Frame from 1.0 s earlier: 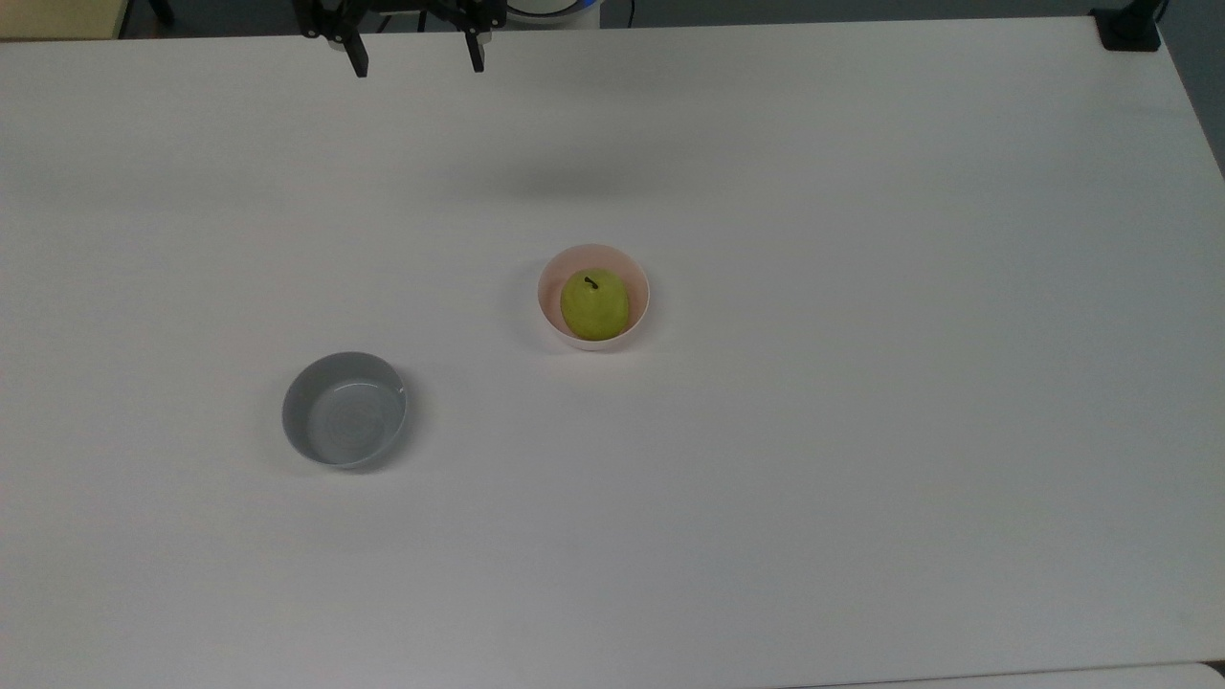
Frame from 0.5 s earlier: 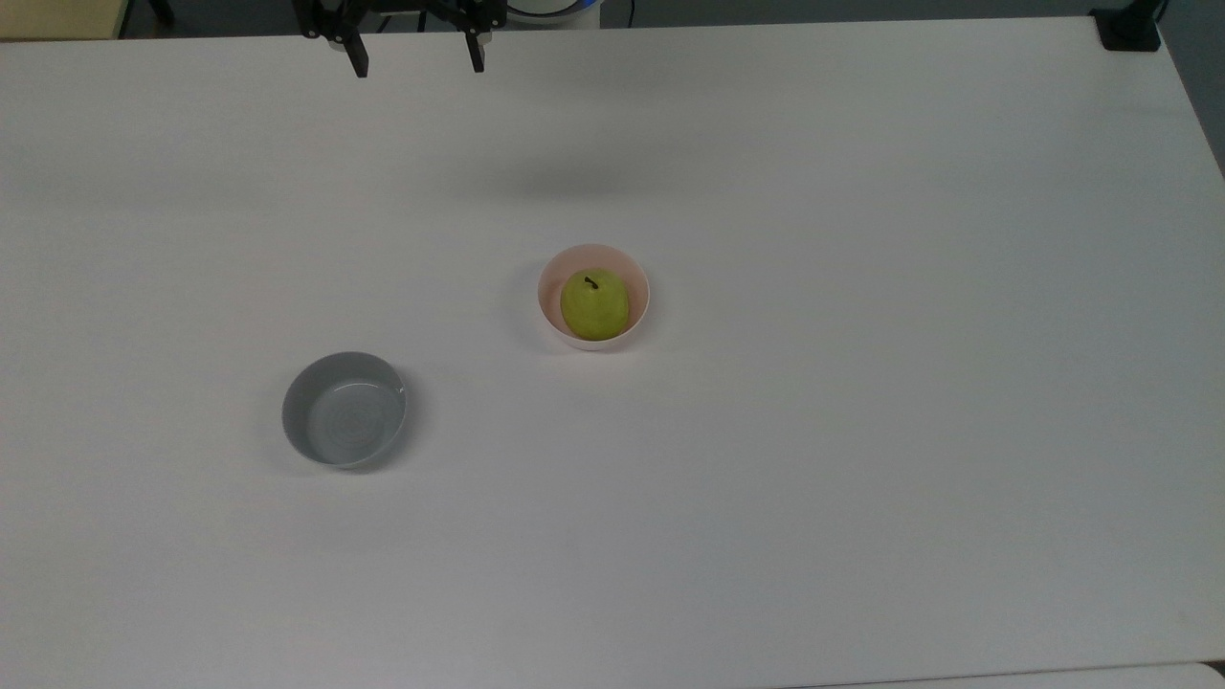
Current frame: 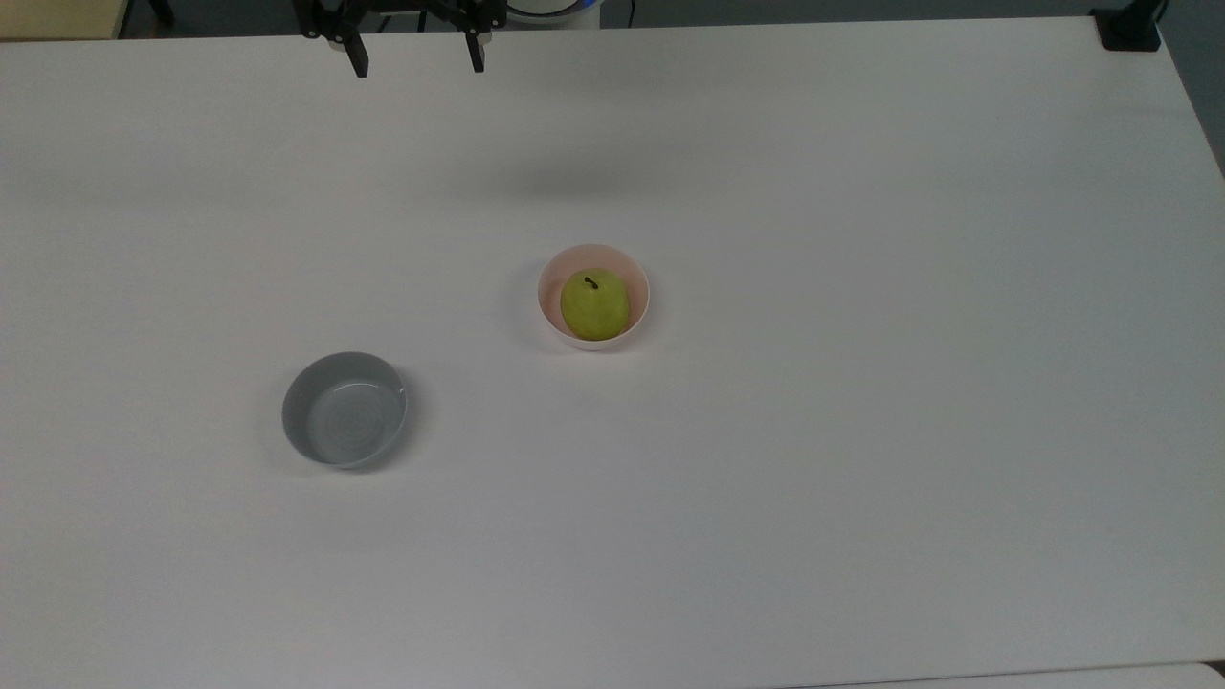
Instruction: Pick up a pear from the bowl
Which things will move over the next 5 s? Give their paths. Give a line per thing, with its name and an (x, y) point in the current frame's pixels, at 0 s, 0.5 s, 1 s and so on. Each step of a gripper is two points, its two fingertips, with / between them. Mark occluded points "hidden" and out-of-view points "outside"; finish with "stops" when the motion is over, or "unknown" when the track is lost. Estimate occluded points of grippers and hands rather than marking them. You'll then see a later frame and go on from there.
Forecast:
green pear: (595, 304) (595, 304) (595, 304) (595, 304) (595, 304) (595, 304) (595, 304) (595, 304) (597, 306) (583, 288) (519, 221)
gripper: (367, 72)/(474, 68) (368, 80)/(475, 65) (417, 123)/(518, 100) (457, 200)/(554, 180) (512, 254)/(601, 235) (556, 294)/(641, 277) (561, 305)/(641, 288) (567, 324)/(635, 310) (574, 324)/(629, 313) (563, 306)/(620, 295) (501, 234)/(565, 225)

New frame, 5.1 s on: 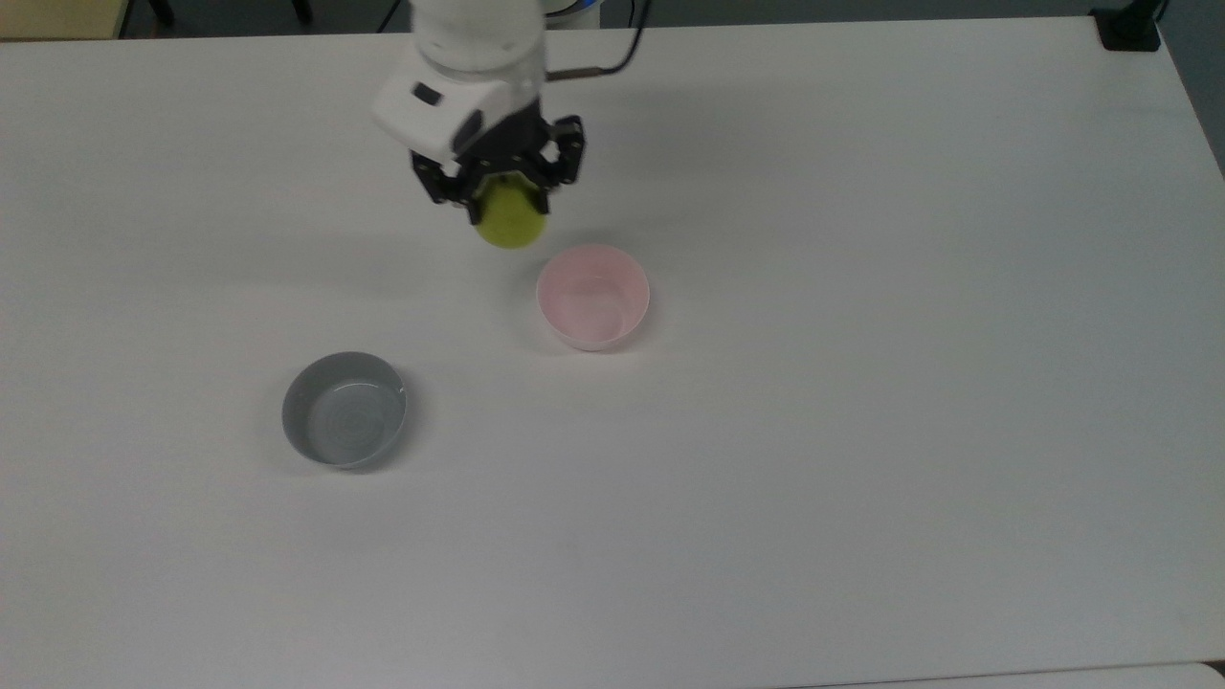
green pear: (509, 211) (336, 176) (286, 212) (289, 266) (291, 277) stops
gripper: (477, 221)/(541, 212) (299, 183)/(364, 173) (251, 220)/(313, 213) (259, 278)/(316, 272) (258, 289)/(316, 282) (228, 264)/(316, 260) (226, 119)/(327, 125) (359, 37)/(467, 43) (397, 65)/(504, 62) stops

